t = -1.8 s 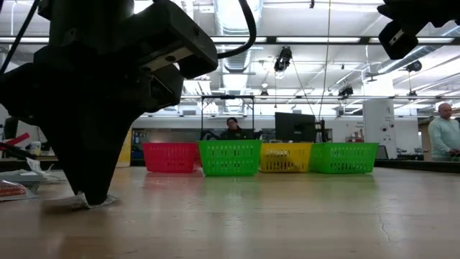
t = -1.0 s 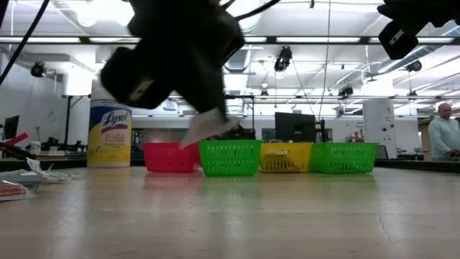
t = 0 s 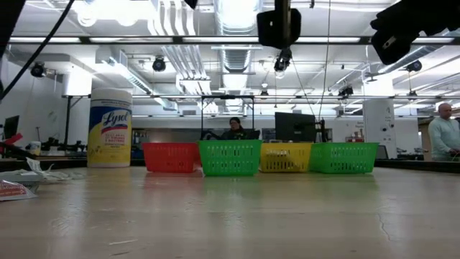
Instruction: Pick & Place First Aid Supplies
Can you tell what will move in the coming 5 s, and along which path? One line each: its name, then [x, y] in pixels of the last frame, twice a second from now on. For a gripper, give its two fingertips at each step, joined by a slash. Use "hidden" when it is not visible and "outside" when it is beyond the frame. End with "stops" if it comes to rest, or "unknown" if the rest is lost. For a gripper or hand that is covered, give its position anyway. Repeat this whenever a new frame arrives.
white square gauze packet: hidden hidden hidden hidden hidden hidden hidden [330, 4] [329, 11] [328, 19] [313, 53]
robot's left gripper: outside outside outside outside outside outside outside outside outside [312, 3]/outside [287, 68]/[288, 45]
robot's right gripper: [378, 19]/[374, 24] [364, 2]/[360, 7] outside outside outside outside outside outside outside [331, 11]/[331, 11] [317, 44]/[317, 44]

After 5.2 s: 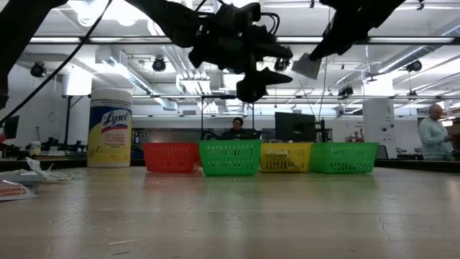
white square gauze packet: [307, 66] [300, 99] [287, 108] [275, 122] [277, 137] [279, 151] [281, 159] stops
robot's left gripper: [283, 75]/[283, 54] [271, 77]/[272, 61] [235, 34]/[237, 17] [196, 28]/[196, 9] [180, 34]/[180, 16] [179, 40]/[178, 23] [179, 41]/[178, 24] [179, 40]/[178, 24] [179, 41]/[178, 24] [179, 41]/[178, 24] [181, 30]/[179, 10]
robot's right gripper: [311, 57]/[311, 57] [302, 92]/[302, 92] [290, 99]/[290, 99] [274, 114]/[274, 114] [276, 129]/[276, 129] [278, 144]/[278, 144] [280, 148]/[281, 149] [282, 133]/[283, 137] [285, 99]/[284, 104] [311, 69]/[309, 76] [339, 41]/[336, 50]

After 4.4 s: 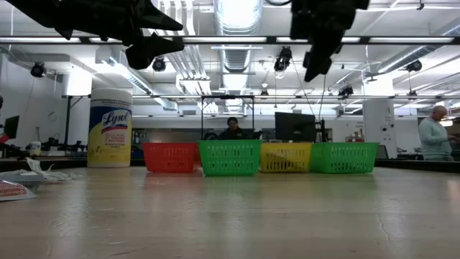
robot's left gripper: [179, 41]/[178, 24] [179, 37]/[178, 18] [168, 24]/[169, 3] [145, 38]/[151, 14] [109, 93]/[124, 79] [93, 105]/[104, 96] [93, 121]/[104, 118] [80, 134]/[90, 135] [70, 148]/[80, 151] [68, 166]/[79, 168] [75, 169]/[81, 170]
robot's right gripper: [306, 75]/[304, 81] [332, 45]/[329, 54] [359, 30]/[355, 38] [365, 29]/[361, 38] [372, 37]/[368, 45] stops

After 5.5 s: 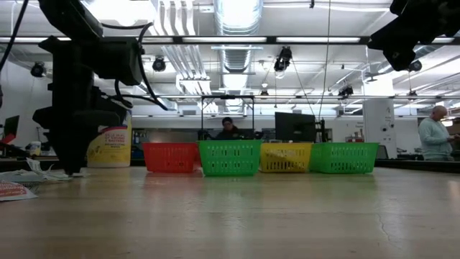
white wrapped bandage strip: [76, 175] [112, 156] [166, 114] [210, 64] [232, 26] [228, 69] [230, 114] [239, 124] [237, 135] hidden hidden
robot's left gripper: [78, 169]/[80, 169] [99, 153]/[99, 153] [155, 105]/[155, 105] [203, 58]/[203, 58] [222, 19]/[222, 19] [215, 64]/[215, 64] [221, 106]/[221, 106] [230, 112]/[230, 112] [226, 126]/[226, 126] [225, 146]/[225, 146] [228, 148]/[228, 148]

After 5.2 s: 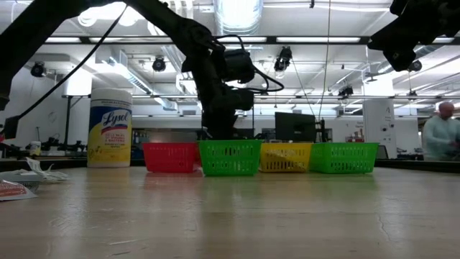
small white bandage packet: [13, 173] [13, 173] [13, 173] [13, 173] [13, 173] [13, 173] [13, 173] [13, 173] [13, 173] [13, 170] [30, 154]
robot's left gripper: [227, 148]/[228, 148] [214, 124]/[216, 121] [169, 96]/[173, 91] [101, 111]/[108, 107] [41, 126]/[56, 124] outside/[2, 154] outside/[13, 162] outside/[3, 177] outside outside/[1, 172] [41, 147]/[41, 147]

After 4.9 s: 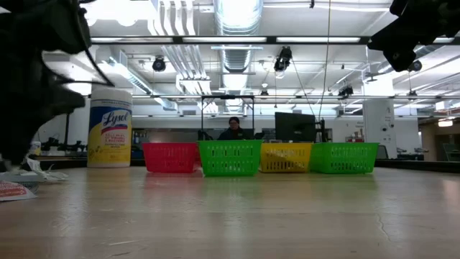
small white bandage packet: [13, 168] [98, 99] [167, 47] [206, 61] [234, 91] [235, 135] hidden hidden hidden hidden hidden
robot's left gripper: [22, 158]/[22, 158] [103, 96]/[103, 96] [163, 37]/[163, 37] [201, 52]/[201, 52] [229, 81]/[229, 81] [231, 125]/[231, 125] [228, 149]/[228, 149] [225, 150]/[230, 151] [206, 117]/[213, 117] [165, 95]/[172, 97] [129, 93]/[136, 95]

